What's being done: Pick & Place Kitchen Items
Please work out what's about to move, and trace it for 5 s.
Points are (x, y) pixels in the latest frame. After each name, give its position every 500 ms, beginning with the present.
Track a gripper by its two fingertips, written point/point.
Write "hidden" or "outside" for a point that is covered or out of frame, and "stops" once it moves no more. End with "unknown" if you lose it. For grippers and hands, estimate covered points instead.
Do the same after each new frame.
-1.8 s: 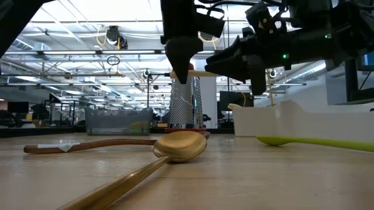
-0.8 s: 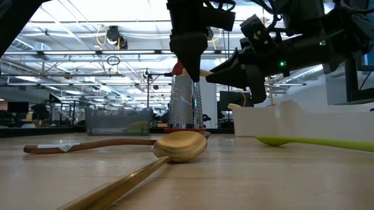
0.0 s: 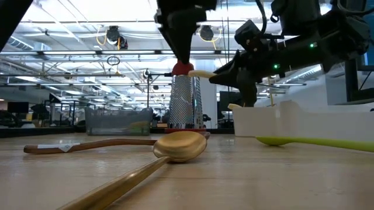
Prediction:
light wooden utensil: (213, 76) (214, 73) (236, 78) (241, 96) (243, 107) hidden hidden hidden hidden hidden hidden
robot's left gripper: (179, 61)/(184, 65) (164, 42)/(171, 44) (158, 42)/(165, 44) (158, 42)/(166, 44) (158, 42)/(166, 44) (158, 42)/(166, 44) (158, 42)/(165, 45) (154, 26)/(160, 26) outside outside (83, 51)/(92, 51)
robot's right gripper: (212, 80)/(213, 77) (212, 76)/(214, 73) (234, 80)/(235, 79) (239, 95)/(241, 94) (243, 104)/(245, 103) (243, 104)/(246, 103) (231, 81)/(233, 81) (227, 67)/(227, 68) (222, 53)/(221, 54) (223, 47)/(221, 49) (224, 47)/(220, 49)

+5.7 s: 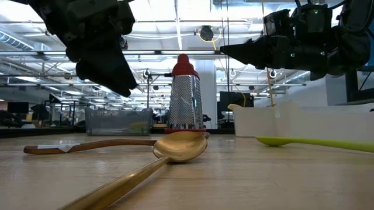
dark brown wooden spoon: (119, 143) (123, 143) (126, 143) (129, 143) (130, 143) (140, 137) (169, 109) (197, 80) (203, 79) (204, 78) (203, 82)
robot's left gripper: (131, 95)/(135, 87) (126, 100)/(131, 92) (126, 141)/(129, 142) (137, 120)/(139, 115) (127, 150)/(124, 153) (121, 154)/(121, 155) (171, 104)/(171, 104) (192, 81)/(193, 81) (197, 76)/(198, 76) stops
robot's right gripper: (224, 47)/(221, 49) (224, 48)/(221, 48) (224, 47)/(221, 47) (224, 47)/(221, 47) (224, 48)/(220, 48) (211, 54)/(200, 58) (205, 59)/(198, 60) (206, 86)/(204, 84) (196, 82)/(196, 80) (195, 78)/(195, 77) (198, 87)/(197, 86)

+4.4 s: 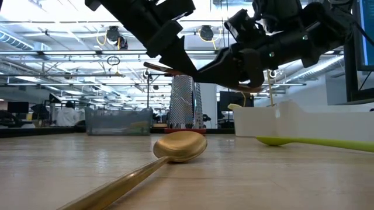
dark brown wooden spoon: (204, 78) (203, 81) (204, 82) (218, 93) (253, 86) (276, 84) (293, 96) (298, 106) (303, 110) (306, 113) (306, 113)
robot's left gripper: (198, 75)/(198, 75) (197, 75)/(198, 76) (198, 76)/(199, 76) (196, 77)/(200, 77) (195, 74)/(200, 75) (194, 75)/(200, 75) (194, 75)/(200, 75) (194, 76)/(200, 75) (194, 76)/(201, 75) (194, 76)/(201, 75) (182, 90)/(191, 82)
robot's right gripper: (195, 78)/(195, 76) (197, 85)/(197, 84) (198, 88)/(198, 88) (210, 97)/(210, 96) (238, 87)/(238, 86) (276, 95)/(276, 94) (279, 93)/(279, 92) (288, 105)/(288, 104) (285, 105)/(287, 103) (271, 84)/(273, 83) (261, 63)/(258, 65)

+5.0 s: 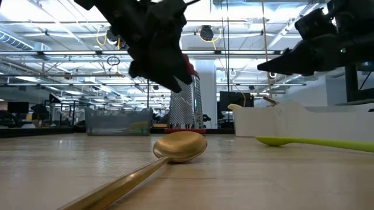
red silicone spoon: hidden hidden hidden hidden hidden hidden hidden (57, 88) (116, 56) (110, 55) (123, 55)
robot's left gripper: (182, 90)/(191, 82) (105, 113)/(118, 96) outside outside outside outside outside (66, 98)/(67, 97) (137, 56)/(137, 51) (125, 55)/(124, 50) (139, 71)/(138, 66)
robot's right gripper: (261, 63)/(258, 65) (261, 39)/(252, 41) (254, 27)/(247, 29) (211, 39)/(210, 40) (203, 45)/(204, 44) (203, 43)/(204, 43) (203, 42)/(204, 42) (213, 42)/(205, 42) (214, 49)/(202, 45) (185, 39)/(176, 39) (186, 37)/(174, 37)

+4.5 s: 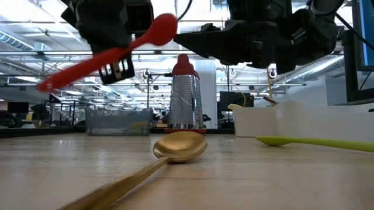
red silicone spoon: (110, 55) (123, 55) (136, 54) (142, 58) (148, 69) (163, 73) (182, 70) (195, 65) (200, 55) (202, 58) (205, 59)
robot's left gripper: (125, 55)/(124, 50) (139, 71)/(138, 66) (154, 56)/(153, 51) (155, 59)/(154, 54) (157, 70)/(157, 66) (165, 80)/(164, 64) (152, 97)/(151, 82) (166, 90)/(164, 76) (182, 74)/(180, 60) (182, 73)/(181, 70) (187, 73)/(187, 71)
robot's right gripper: (185, 39)/(176, 39) (186, 37)/(174, 37) (183, 46)/(178, 45) (182, 49)/(180, 48) (186, 57)/(183, 56) (181, 71)/(180, 70) (194, 68)/(192, 67) (225, 45)/(223, 44) (223, 49)/(222, 47) (224, 52)/(222, 50) (220, 59)/(219, 57)

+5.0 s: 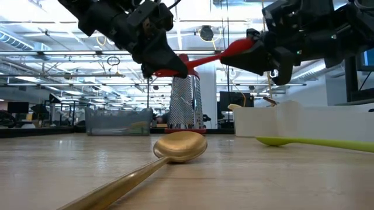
red silicone spoon: (205, 59) (210, 43) (215, 26) (221, 10) (221, 25) (222, 41) (221, 53) (220, 54) (226, 57) (249, 60) (290, 71)
robot's left gripper: (187, 73)/(187, 71) (191, 64)/(192, 64) (208, 26)/(209, 26) (209, 25)/(209, 25) (188, 56)/(188, 57) (193, 55)/(192, 57) (200, 49)/(199, 52) (200, 49)/(199, 52) (201, 47)/(200, 55) (196, 54)/(196, 65) (194, 59)/(194, 68)
robot's right gripper: (220, 59)/(219, 57) (254, 37)/(253, 36) (274, 16)/(267, 25) (235, 6)/(229, 17) (235, 2)/(234, 7) (208, 22)/(211, 26) (209, 56)/(211, 60) (209, 57)/(209, 57) (212, 61)/(212, 62) (236, 60)/(236, 61) (278, 76)/(278, 77)

